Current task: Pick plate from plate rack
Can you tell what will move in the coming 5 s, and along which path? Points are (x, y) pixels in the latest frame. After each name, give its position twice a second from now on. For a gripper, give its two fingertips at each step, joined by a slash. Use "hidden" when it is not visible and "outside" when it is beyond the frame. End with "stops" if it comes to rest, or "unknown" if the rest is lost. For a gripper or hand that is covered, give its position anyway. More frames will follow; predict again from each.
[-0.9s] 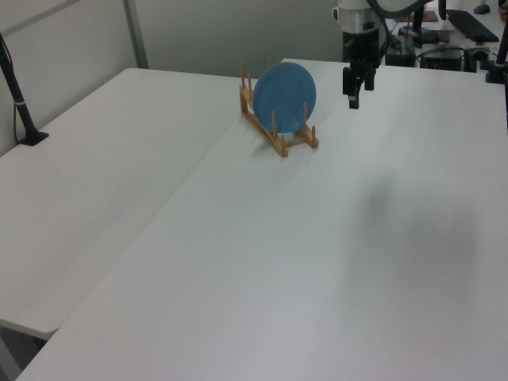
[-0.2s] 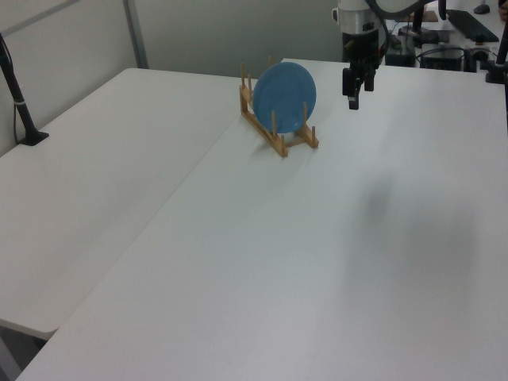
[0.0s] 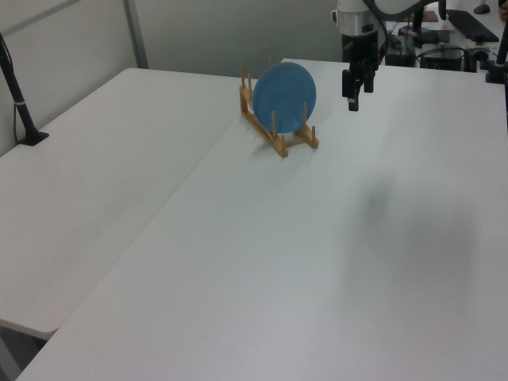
blue plate: (284, 98) (284, 98) (284, 98) (284, 98) (284, 98) (284, 98) (284, 98) (284, 98) (284, 98) (284, 95) (280, 76)
gripper: (368, 93)/(354, 110) (368, 93)/(354, 110) (367, 89)/(352, 106) (354, 72)/(337, 87) (338, 57)/(324, 72) (313, 54)/(299, 70) (300, 46)/(291, 67) (301, 46)/(297, 67) (296, 60)/(295, 69) (295, 64)/(295, 66) (292, 44)/(291, 46)

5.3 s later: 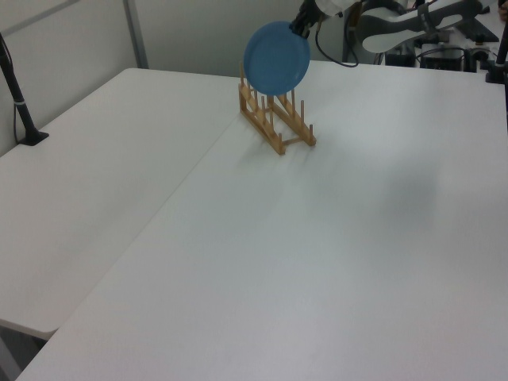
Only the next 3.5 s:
blue plate: (276, 59) (255, 57) (257, 134) (325, 192) (343, 187) stops
gripper: (293, 27)/(292, 29) (282, 38)/(280, 39) (284, 119)/(283, 119) (336, 164)/(335, 165) (356, 158)/(355, 163) (355, 138)/(351, 154) (364, 84)/(352, 100) (372, 74)/(360, 90)

